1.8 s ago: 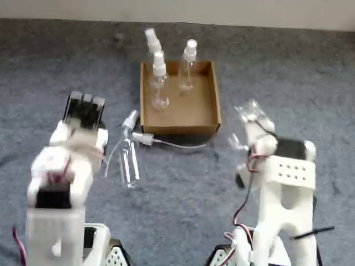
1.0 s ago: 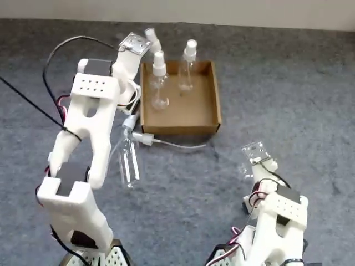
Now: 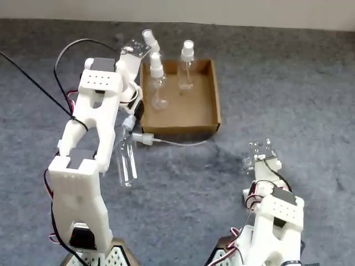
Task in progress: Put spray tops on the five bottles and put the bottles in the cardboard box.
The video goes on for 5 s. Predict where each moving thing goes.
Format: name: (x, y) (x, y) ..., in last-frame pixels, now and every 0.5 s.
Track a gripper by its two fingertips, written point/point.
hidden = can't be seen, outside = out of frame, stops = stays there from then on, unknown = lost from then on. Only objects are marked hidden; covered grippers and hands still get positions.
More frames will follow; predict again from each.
white spray top with tube: (123, 136) (123, 136) (123, 134) (123, 134) (123, 134) (123, 134) (123, 134) (109, 135) (91, 136) (79, 156) hidden
clear plastic bottle: (251, 168) (270, 156) (274, 147) (272, 150) (270, 153) (266, 156) (260, 158) (260, 157) (262, 155) (276, 155) (283, 154)
left gripper: (123, 115)/(136, 120) (125, 115)/(137, 121) (111, 103)/(124, 108) (107, 110)/(120, 116) (103, 118)/(116, 125) (109, 118)/(121, 125) (119, 117)/(129, 123) (109, 116)/(119, 123) (93, 116)/(104, 122) (88, 136)/(100, 141) (113, 163)/(123, 168)
right gripper: (247, 177)/(264, 170) (263, 167)/(281, 161) (267, 160)/(285, 155) (266, 163)/(283, 156) (265, 166)/(282, 158) (261, 168)/(278, 160) (255, 170)/(272, 162) (255, 169)/(272, 161) (257, 168)/(274, 159) (270, 169)/(287, 161) (275, 166)/(293, 161)

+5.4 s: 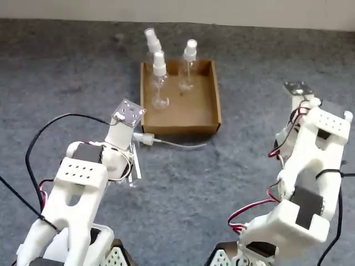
white spray top with tube: hidden hidden hidden (99, 142) (62, 111) (71, 113) (86, 120) (131, 138) (147, 145) (149, 141) (153, 134)
clear plastic bottle: (286, 146) hidden hidden (245, 139) (161, 165) (154, 175) (151, 178) (158, 167) (162, 164) (165, 160) (168, 154)
left gripper: (114, 167)/(124, 173) (114, 167)/(124, 173) (112, 159)/(123, 164) (92, 118)/(107, 118) (41, 91)/(61, 82) (47, 97)/(66, 89) (65, 105)/(83, 97) (119, 127)/(136, 129) (138, 132)/(154, 140) (137, 129)/(156, 133) (130, 126)/(156, 129)
right gripper: (278, 150)/(297, 147) (277, 158)/(297, 156) (272, 152)/(291, 149) (234, 135)/(255, 132) (149, 170)/(168, 155) (139, 184)/(161, 165) (134, 190)/(158, 169) (142, 178)/(166, 158) (148, 175)/(171, 155) (150, 169)/(173, 149) (151, 160)/(176, 141)

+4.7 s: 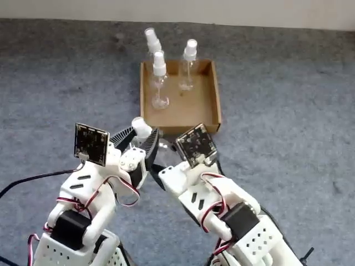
white spray top with tube: (149, 139) (155, 131) (161, 123) (151, 141) (140, 160) (143, 157) (149, 146) (150, 147) (148, 149) (145, 151) (145, 150)
clear plastic bottle: (166, 157) (168, 152) (170, 146) (164, 161) (157, 177) (158, 174) (160, 164) stops
left gripper: (135, 127)/(157, 129) (127, 126)/(156, 129) (120, 125)/(155, 129) (105, 116)/(134, 116) (92, 107)/(114, 105) (95, 111)/(116, 109) (98, 116)/(120, 116) (82, 114)/(104, 109) (93, 113)/(114, 111) (103, 112)/(124, 114) (102, 115)/(127, 116)
right gripper: (150, 166)/(174, 145) (152, 156)/(177, 139) (153, 147)/(180, 132) (147, 164)/(173, 148) (141, 183)/(165, 164) (143, 180)/(165, 159) (145, 168)/(170, 151) (147, 169)/(171, 151) (146, 170)/(169, 151) (144, 172)/(166, 151) (143, 170)/(166, 150)

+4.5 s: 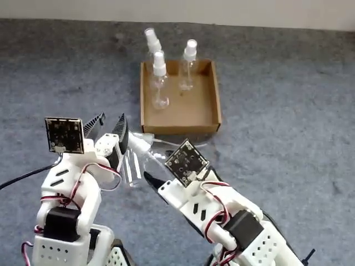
white spray top with tube: (145, 151) (145, 150) (144, 148) (143, 147) (144, 147) (145, 146) (145, 146) (154, 136) (162, 89) (147, 84) (156, 96)
clear plastic bottle: (160, 166) (159, 165) (158, 163) (158, 162) (158, 162) (160, 162) (160, 161) (168, 154) (171, 110) (155, 105) (161, 115)
left gripper: (103, 112)/(124, 114) (102, 115)/(127, 116) (100, 118)/(131, 118) (103, 120)/(135, 121) (119, 120)/(139, 124) (125, 124)/(145, 128) (123, 121)/(149, 129) (120, 121)/(154, 132) (123, 129)/(157, 141) (126, 127)/(160, 146) (134, 125)/(164, 149)
right gripper: (144, 172)/(166, 151) (143, 170)/(166, 150) (141, 169)/(165, 149) (140, 168)/(164, 148) (140, 168)/(165, 148) (142, 169)/(166, 149) (142, 169)/(166, 149) (151, 159)/(175, 142) (154, 112)/(182, 104) (141, 110)/(166, 100) (140, 116)/(170, 103)

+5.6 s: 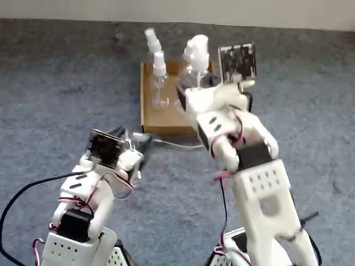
white spray top with tube: (199, 65) (194, 58) (193, 68) (192, 78) (190, 76) (190, 75) (192, 74) stops
clear plastic bottle: (196, 84) (193, 76) (192, 85) (191, 94) stops
left gripper: (124, 127)/(151, 136) (111, 120)/(118, 122) stops
right gripper: (178, 84)/(209, 74) (180, 75)/(205, 70) (179, 82)/(204, 77) (177, 88)/(202, 84) (177, 86)/(201, 82) (176, 84)/(201, 81) (180, 83)/(207, 80) (181, 83)/(214, 80) (181, 83)/(221, 81) (181, 83)/(222, 81) (183, 84)/(223, 77)

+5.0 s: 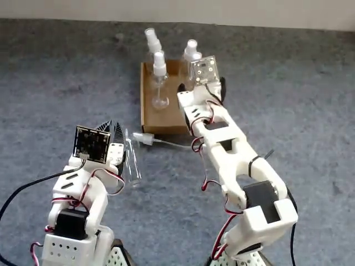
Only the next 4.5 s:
left gripper: (111, 120)/(118, 122) (111, 120)/(118, 122) (111, 120)/(118, 122) (107, 121)/(117, 121) (71, 121)/(85, 119) (26, 120)/(44, 118) (25, 122)/(42, 120) (35, 124)/(52, 124) (85, 136)/(103, 141) (115, 143)/(133, 152)
right gripper: (183, 84)/(223, 77) (184, 77)/(232, 73) (186, 71)/(242, 69) (178, 98)/(233, 92) (150, 140)/(190, 128) (119, 174)/(141, 159) (120, 173)/(139, 161) (133, 172)/(151, 161) (219, 167)/(237, 160) (271, 164)/(288, 160)

